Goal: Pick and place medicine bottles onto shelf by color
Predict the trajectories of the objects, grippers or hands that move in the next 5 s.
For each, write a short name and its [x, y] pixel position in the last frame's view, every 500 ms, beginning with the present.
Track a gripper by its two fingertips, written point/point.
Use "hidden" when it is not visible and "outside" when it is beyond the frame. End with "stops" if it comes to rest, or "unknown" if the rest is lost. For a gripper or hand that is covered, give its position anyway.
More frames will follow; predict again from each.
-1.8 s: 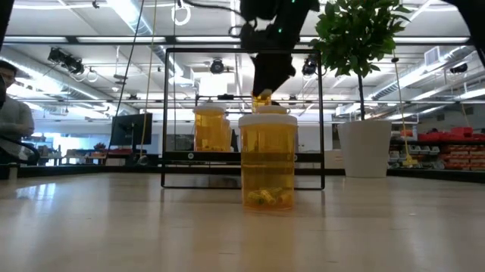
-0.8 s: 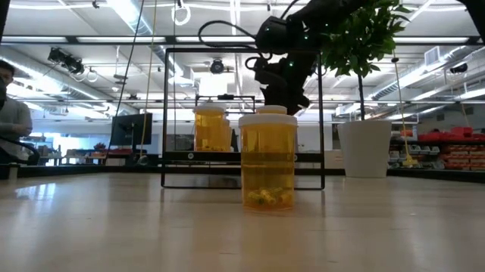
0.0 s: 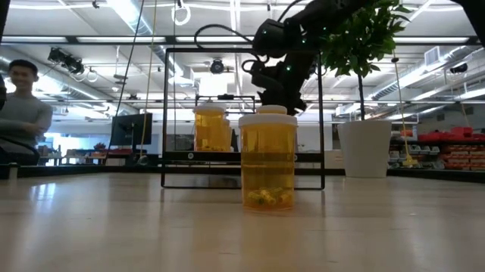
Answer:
robot's right gripper: [260, 129]/[270, 132] [258, 131]/[268, 134] [257, 130]/[269, 133] [259, 132]/[272, 135] [251, 106]/[264, 111] [275, 68]/[285, 79] outside/[305, 23] outside outside outside outside

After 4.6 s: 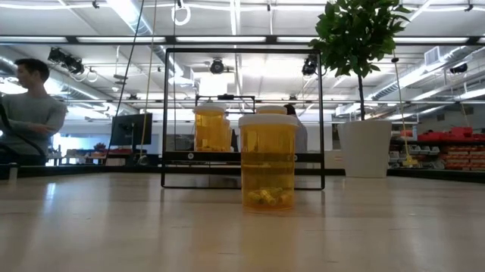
robot's left gripper: outside outside outside outside outside outside outside outside outside outside [76, 17]/outside

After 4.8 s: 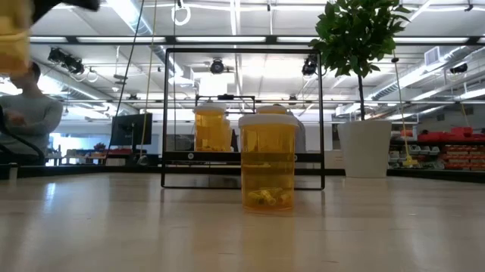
amber pill bottle with white cap: [6, 32] [75, 45] [144, 58] [190, 71] [205, 98] hidden hidden [225, 132] hidden hidden hidden
robot's left gripper: [13, 31]/outside [130, 27]/[117, 3] [163, 60]/[159, 48] [189, 64]/[189, 59] [204, 94]/[206, 92] [211, 118]/[214, 117] [218, 126]/[220, 126] [223, 130]/[223, 131] [223, 130]/[223, 131] [220, 136]/[219, 138] [222, 136]/[221, 138]
robot's right gripper: outside outside outside outside/[337, 14] [315, 16]/[333, 27] [311, 14]/[330, 26] stops

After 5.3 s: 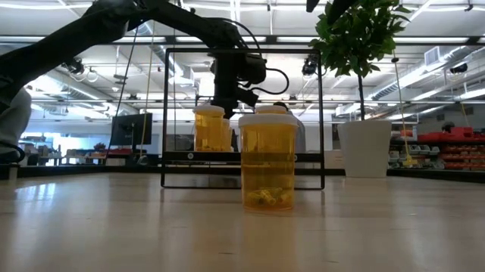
robot's left gripper: [222, 136]/[222, 139] [223, 134]/[223, 139] [225, 134]/[224, 139] [226, 126]/[225, 132] [235, 113]/[236, 119] [236, 82]/[243, 84] [235, 43]/[247, 37] outside outside outside outside
robot's right gripper: [310, 13]/[330, 25] [310, 13]/[330, 25] [310, 13]/[330, 25] [309, 14]/[328, 25] [306, 14]/[325, 25] outside/[329, 9] outside outside outside outside outside

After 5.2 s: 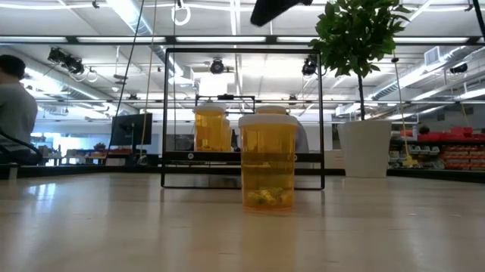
amber pill bottle with white cap: [268, 162] [268, 162] [268, 162] [268, 162] [268, 162] [268, 162] [278, 156] [277, 78] [283, 11] [278, 2] [266, 27]
robot's right gripper: outside/[261, 24] [250, 66]/[259, 97] [254, 110]/[269, 123] [268, 139]/[284, 146] [260, 136]/[276, 145] [255, 139]/[271, 145] [258, 139]/[272, 146] [267, 56]/[281, 85] outside outside [256, 6]/[269, 22]

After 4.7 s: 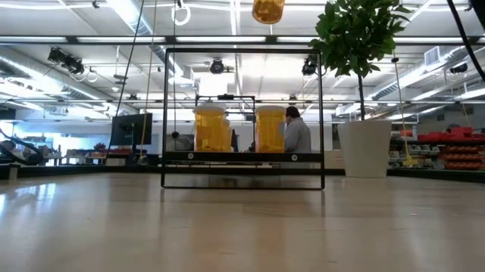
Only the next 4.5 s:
amber pill bottle with white cap: [269, 4] [264, 43] [264, 73] [268, 103] [261, 108] [264, 122] [263, 123] [263, 129] [264, 132] [264, 135]
robot's right gripper: outside [257, 30]/[269, 40] [256, 66]/[267, 70] [261, 96]/[270, 99] [255, 100]/[264, 102] [258, 114]/[266, 116] [258, 114]/[266, 116] [252, 112]/[262, 115] [259, 130]/[269, 132] [256, 129]/[266, 131]

